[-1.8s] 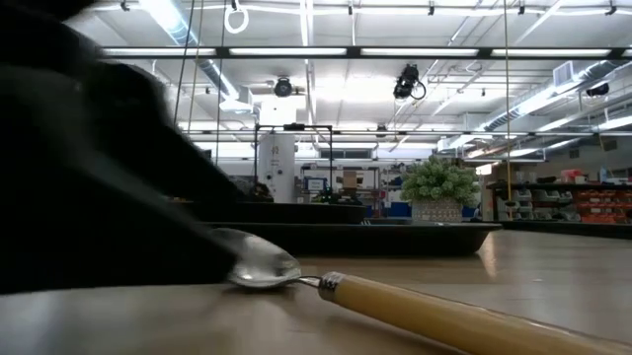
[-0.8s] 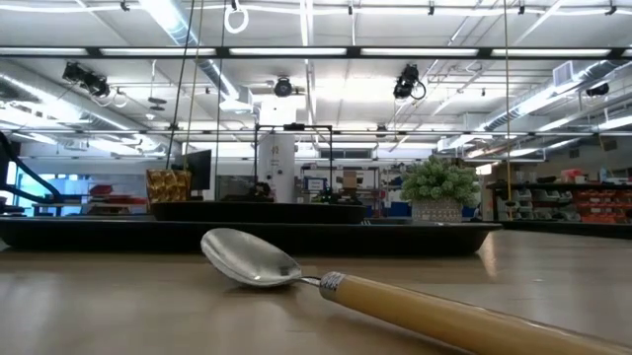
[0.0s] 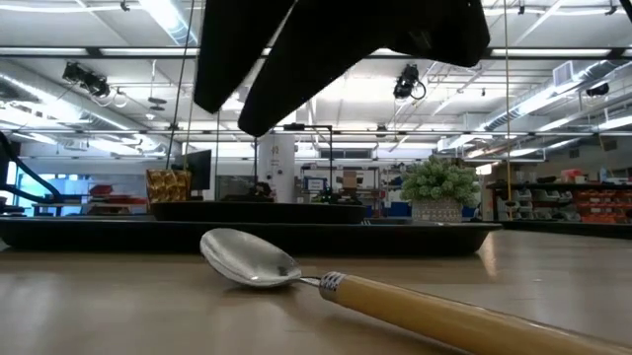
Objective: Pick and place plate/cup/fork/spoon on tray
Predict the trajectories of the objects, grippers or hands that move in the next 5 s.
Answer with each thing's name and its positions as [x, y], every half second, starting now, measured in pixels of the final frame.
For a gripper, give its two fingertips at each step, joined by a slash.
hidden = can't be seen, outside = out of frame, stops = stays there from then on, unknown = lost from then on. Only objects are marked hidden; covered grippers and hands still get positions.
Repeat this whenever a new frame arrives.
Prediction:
spoon with wooden handle: [415, 298] [415, 298] [415, 296] [409, 287] [404, 278] [398, 269] [397, 269] [397, 269] [397, 269] [398, 267] [400, 264]
robot's right gripper: [207, 113]/[247, 133] [287, 306]/[352, 304] [306, 324]/[342, 314] outside/[328, 334] [279, 275]/[285, 271] [351, 121]/[352, 120] [319, 206]/[340, 203] [303, 286]/[345, 269] [332, 296]/[374, 281] [379, 337]/[401, 322] [350, 267]/[361, 265]

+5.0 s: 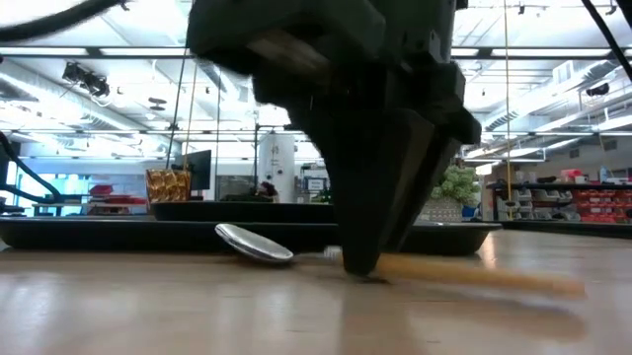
spoon with wooden handle: [400, 264] [357, 69] [420, 169] [413, 195] [407, 222] [408, 223] [410, 224] [412, 224] [444, 224] [454, 224] [454, 224]
black tray: [247, 237] [243, 237] [243, 237] [243, 237] [243, 237] [246, 237] [249, 237] [249, 237] [296, 237] [312, 237] [312, 237]
dark round plate: [259, 214] [260, 214] [260, 214] [260, 214] [260, 214] [261, 214] [263, 214] [263, 214] [294, 214] [303, 214] [303, 214]
robot's left gripper: outside outside outside outside outside outside outside outside outside outside [17, 57]/outside
robot's right gripper: [350, 267]/[361, 265] [342, 79]/[351, 83] [409, 174]/[418, 172] [408, 233]/[417, 231] [397, 233]/[410, 230] [427, 229]/[452, 218] [421, 219]/[446, 210] [435, 218]/[460, 209] [476, 242]/[500, 230] [474, 215]/[495, 203] [451, 119]/[473, 118]

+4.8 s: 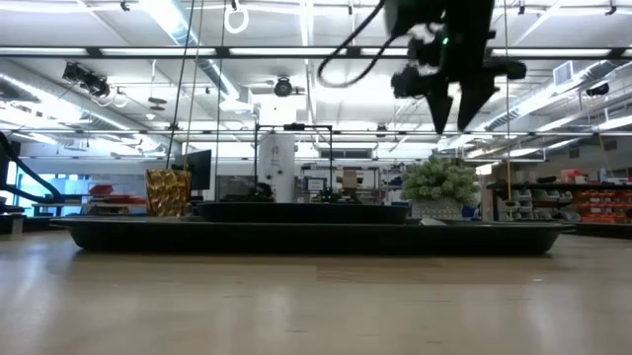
textured gold cup: [169, 193] [169, 193] [169, 193] [169, 193] [169, 193] [169, 193] [169, 193] [169, 193] [170, 193] [174, 192] [184, 187]
robot's left gripper: outside [73, 45]/[48, 72] [120, 76]/[119, 88] [209, 124]/[203, 129] [194, 112]/[213, 116] [178, 161]/[197, 166] [183, 181]/[201, 186] [174, 186]/[186, 190] [190, 182]/[195, 184] [193, 183]/[193, 183] [200, 181]/[201, 181]
robot's right gripper: [438, 135]/[459, 132] [452, 131]/[483, 130] [432, 148]/[465, 145] [432, 151]/[461, 146] [411, 141]/[439, 139] [407, 136]/[432, 141] [409, 132]/[431, 138] [410, 128]/[432, 135] [413, 126]/[432, 133] [405, 122]/[420, 132] [399, 111]/[411, 126]

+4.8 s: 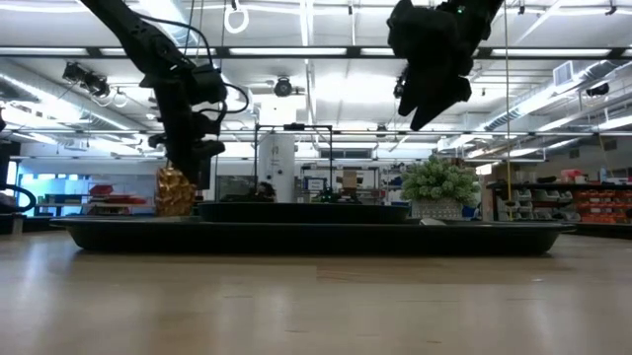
textured gold cup: [177, 192] [196, 178] [228, 139] [254, 116] [267, 108] [242, 126] [210, 150] [187, 172] [204, 185] [207, 189] [208, 191]
robot's left gripper: [195, 183]/[195, 183] [206, 179]/[206, 179] [242, 119]/[242, 119] [266, 95]/[266, 95] [279, 83]/[279, 83] [265, 67]/[265, 67] [216, 81]/[216, 81] [201, 151]/[201, 151] [219, 162]/[220, 162] [222, 162]/[223, 162] [227, 158]/[236, 155]
robot's right gripper: [398, 113]/[411, 128] [402, 111]/[413, 127] [397, 112]/[407, 127] [396, 105]/[410, 124] [376, 86]/[400, 115] [332, 25]/[350, 68] outside/[356, 47] outside/[367, 31] outside/[374, 25] outside/[376, 31] outside/[383, 21]

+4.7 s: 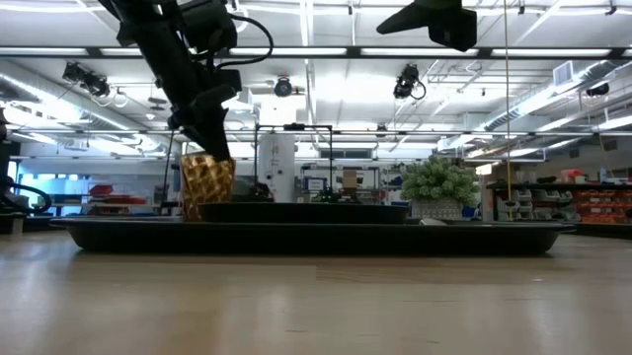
robot's left gripper: [223, 161]/[226, 161] [236, 148]/[248, 143] [263, 102]/[275, 91] [274, 87]/[288, 74] [283, 70]/[295, 56] [284, 61]/[294, 49] [297, 29]/[307, 13] [303, 10]/outside [283, 4]/outside [278, 21]/[287, 6] [273, 41]/[282, 25]
robot's right gripper: outside/[378, 28] outside/[391, 10] outside outside outside outside outside outside outside outside outside

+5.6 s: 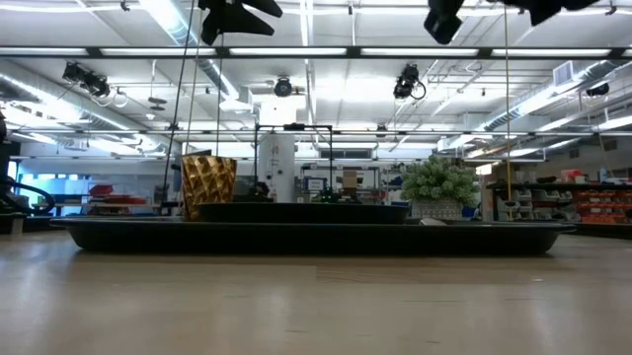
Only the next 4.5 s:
robot's left gripper: [275, 29]/[283, 12] [269, 40]/[277, 25] outside [278, 48]/[281, 31] [219, 35]/[220, 20] [211, 23]/[211, 7] [213, 72]/[214, 60] [201, 94]/[202, 81] [199, 91]/[199, 78] [199, 99]/[200, 84]
robot's right gripper: outside outside outside outside outside outside/[513, 15] outside/[506, 33] [523, 31]/[496, 69] [537, 23]/[504, 66] [536, 38]/[503, 77]

